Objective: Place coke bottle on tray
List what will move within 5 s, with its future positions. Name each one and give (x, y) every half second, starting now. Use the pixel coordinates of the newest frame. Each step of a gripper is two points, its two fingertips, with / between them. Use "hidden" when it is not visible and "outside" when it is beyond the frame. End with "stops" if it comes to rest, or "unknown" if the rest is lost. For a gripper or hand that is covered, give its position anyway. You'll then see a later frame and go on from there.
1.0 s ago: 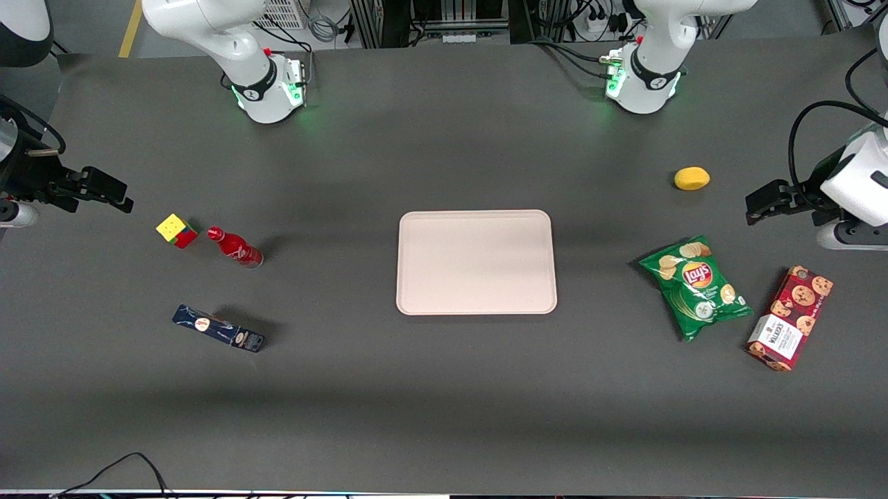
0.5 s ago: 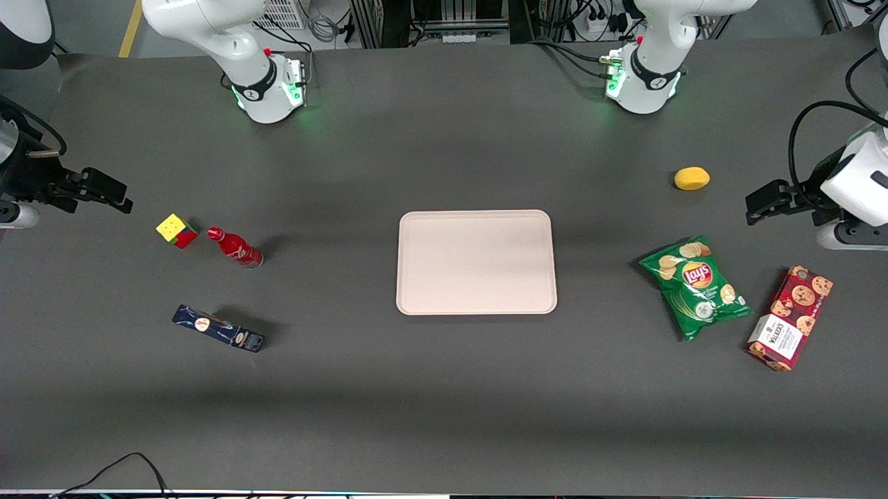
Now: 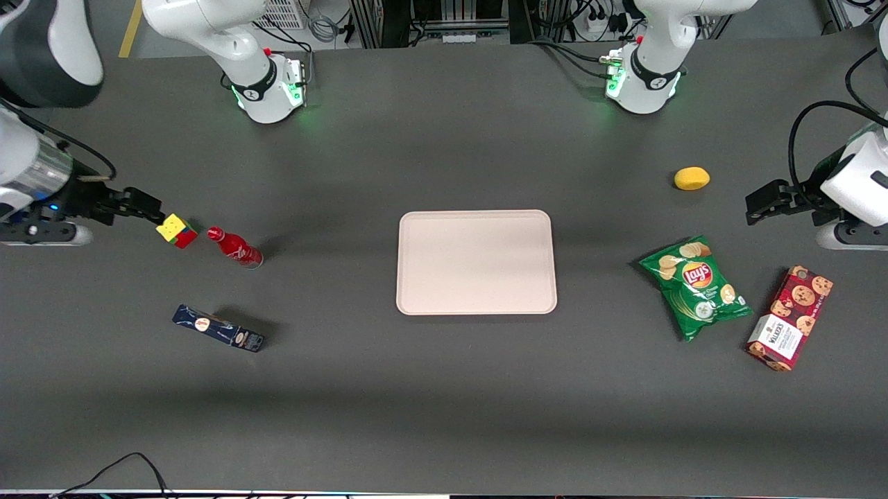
red coke bottle: (237, 248) (237, 248) (237, 248) (237, 248) (237, 248) (237, 248) (236, 248) (217, 244) (214, 236) (268, 222) (363, 222)
gripper: (114, 221)/(161, 221) (170, 231)/(210, 230) (184, 234)/(223, 233) (195, 234)/(233, 232) (200, 236)/(230, 234) (206, 237)/(226, 236) (210, 237)/(223, 237) (196, 234)/(210, 233) (176, 221)/(192, 219) (235, 202)/(252, 200) (345, 204)/(362, 202)

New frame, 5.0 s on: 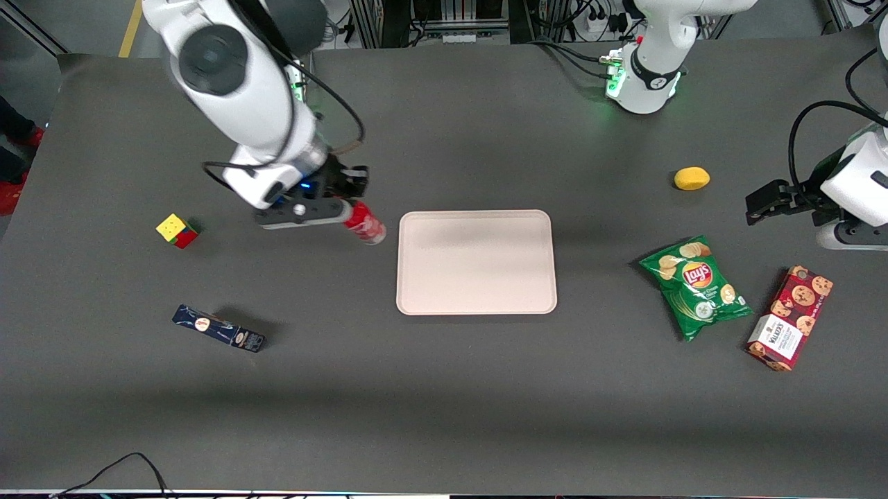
red coke bottle: (361, 220) (386, 235) (412, 250) (424, 257) stops
gripper: (336, 203)/(352, 201) (404, 226)/(419, 226) (410, 245)/(424, 246) (415, 248)/(429, 249) (416, 250)/(429, 251) (416, 250)/(430, 251) (403, 249)/(443, 252) (384, 253)/(428, 259) (302, 256)/(350, 258) (200, 244)/(248, 242) (109, 231)/(155, 230)

